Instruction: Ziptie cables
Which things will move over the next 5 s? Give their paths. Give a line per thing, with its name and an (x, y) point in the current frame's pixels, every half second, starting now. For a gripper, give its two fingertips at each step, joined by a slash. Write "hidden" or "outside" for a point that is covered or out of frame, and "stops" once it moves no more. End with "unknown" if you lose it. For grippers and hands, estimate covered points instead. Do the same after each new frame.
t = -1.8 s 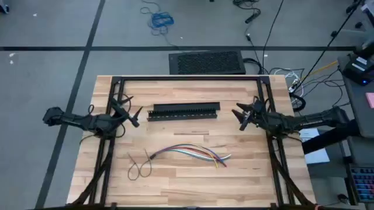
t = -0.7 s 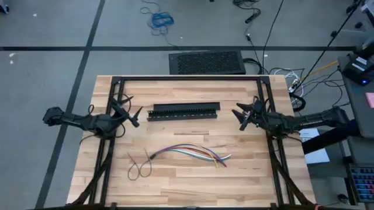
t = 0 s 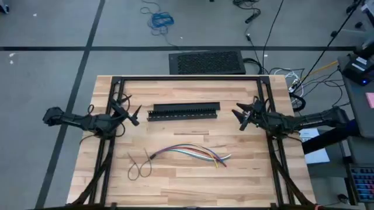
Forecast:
left gripper: (141, 105)/(132, 95) (141, 105)/(132, 95) (145, 107)/(136, 98) (140, 101)/(134, 95) (142, 101)/(134, 96) (139, 99)/(129, 94) (146, 105)/(140, 99) (160, 141)/(158, 135) (157, 152)/(154, 149) (153, 158)/(151, 155) (150, 158)/(148, 156)
right gripper: (231, 110)/(236, 103) (231, 110)/(236, 103) (233, 108)/(238, 100) (231, 108)/(236, 101) (228, 115)/(233, 108) (228, 112)/(233, 106) (222, 115)/(225, 108) (205, 125)/(209, 117) (200, 136)/(202, 127) (199, 140)/(200, 131) (199, 140)/(201, 131)

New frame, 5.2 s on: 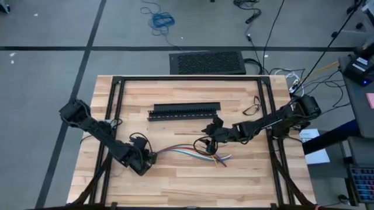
black looped zip tie: hidden hidden hidden hidden (166, 132) (167, 131) (169, 137) (187, 159) (188, 164) stops
black looped zip tie: (129, 162) (118, 165) stops
left gripper: (149, 157)/(147, 156) (152, 150)/(150, 148) (159, 140)/(157, 139) (165, 131)/(164, 129) (171, 123)/(169, 122) (170, 124)/(169, 123) (168, 124)/(167, 123) (176, 148)/(175, 146) (185, 159)/(185, 157) (187, 162)/(187, 159) (188, 164)/(188, 161)
right gripper: (199, 140)/(201, 131) (196, 139)/(197, 130) (186, 136)/(188, 128) (177, 133)/(179, 126) (169, 131)/(172, 125) (169, 132)/(171, 128) (171, 139)/(172, 137) (195, 160)/(196, 160) (195, 162)/(196, 162) (197, 163)/(198, 163) (199, 164)/(200, 164)

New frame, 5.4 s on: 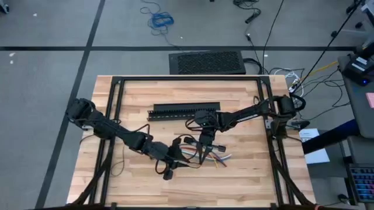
black looped zip tie: (191, 164) (193, 166) (193, 167) (192, 169) (192, 169) (192, 166) (192, 164) (191, 164) (190, 164) (186, 154) (176, 141)
left gripper: (189, 166)/(190, 162) (188, 166)/(189, 161) (189, 168)/(191, 163) (190, 171)/(191, 167) (189, 172)/(190, 169) (188, 169)/(190, 166) (190, 166)/(191, 162) (190, 165)/(192, 161) (191, 165)/(191, 163) (188, 153)/(187, 151) (179, 144)/(178, 143)
right gripper: (200, 164)/(202, 164) (203, 166)/(204, 166) (203, 167)/(204, 167) (203, 167)/(204, 167) (202, 167)/(203, 167) (202, 167)/(203, 167) (202, 167)/(203, 167) (201, 167)/(202, 167) (200, 165)/(201, 165) (191, 162)/(194, 163) (187, 135)/(189, 131)

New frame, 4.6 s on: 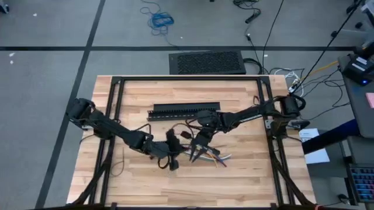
multicolored cable bundle: (193, 152) (193, 152) (193, 152) (193, 152) (194, 151) (197, 148) (194, 144) stops
black looped zip tie: (185, 152) (174, 139) (157, 142) (153, 143) (152, 143) (152, 140) (154, 139) (159, 139) (163, 139) (166, 139) (167, 138)
left gripper: (187, 150)/(186, 148) (176, 143)/(175, 142) (160, 146)/(160, 145) (156, 147)/(156, 145) (155, 147)/(154, 146) (155, 144)/(155, 142) (158, 142)/(158, 141) (163, 142)/(162, 141) (167, 142)/(167, 141) (168, 146)/(168, 145) (168, 146)/(168, 144)
right gripper: (189, 161)/(192, 163) (187, 129)/(188, 122) (187, 142)/(187, 135) (174, 151)/(173, 144) (175, 146)/(175, 143) (178, 138)/(178, 135) (176, 134)/(176, 132) (175, 135)/(175, 133) (174, 136)/(174, 134) (172, 136)/(172, 133) (171, 131)/(172, 129)

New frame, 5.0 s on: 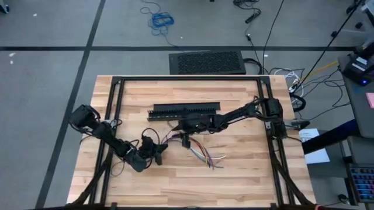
black looped zip tie: (167, 138) (169, 138) (171, 138) (173, 138) (179, 137) (185, 139) (191, 142) (195, 144) (197, 145) (199, 147) (200, 148)
left gripper: (168, 146)/(168, 144) (169, 146)/(169, 144) (170, 146)/(170, 144) (172, 146)/(171, 145) (171, 145)/(169, 141) (167, 149)/(164, 145) (163, 152)/(159, 149) (165, 153)/(162, 149) (178, 150)/(176, 145) (191, 146)/(191, 141) (196, 149)/(197, 143)
right gripper: (171, 131)/(172, 129) (172, 131)/(173, 129) (172, 131)/(174, 129) (174, 131)/(175, 130) (188, 133)/(188, 131) (193, 139)/(193, 137) (198, 145)/(199, 142) (202, 149)/(202, 146) (204, 152)/(204, 149) (206, 155)/(205, 152) (206, 155)/(205, 153)

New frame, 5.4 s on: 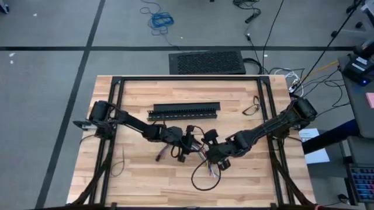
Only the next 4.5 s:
multicolored cable bundle: (189, 150) (189, 149) (189, 149) (189, 149) (189, 149) (191, 150) (192, 151) (194, 154) (196, 157) (196, 157)
left gripper: (200, 151)/(202, 144) (199, 149)/(202, 143) (200, 149)/(203, 143) (199, 148)/(203, 144) (200, 147)/(202, 145) (201, 145)/(202, 143) (202, 147)/(203, 146) (202, 150)/(203, 149) stops
right gripper: (206, 156)/(205, 153) (205, 155)/(203, 152) (204, 154)/(202, 151) (203, 154)/(202, 151) (202, 151)/(201, 147) (201, 145)/(200, 140) (209, 147)/(209, 139) (210, 149)/(211, 141) (205, 151)/(206, 146) (203, 152)/(204, 148)

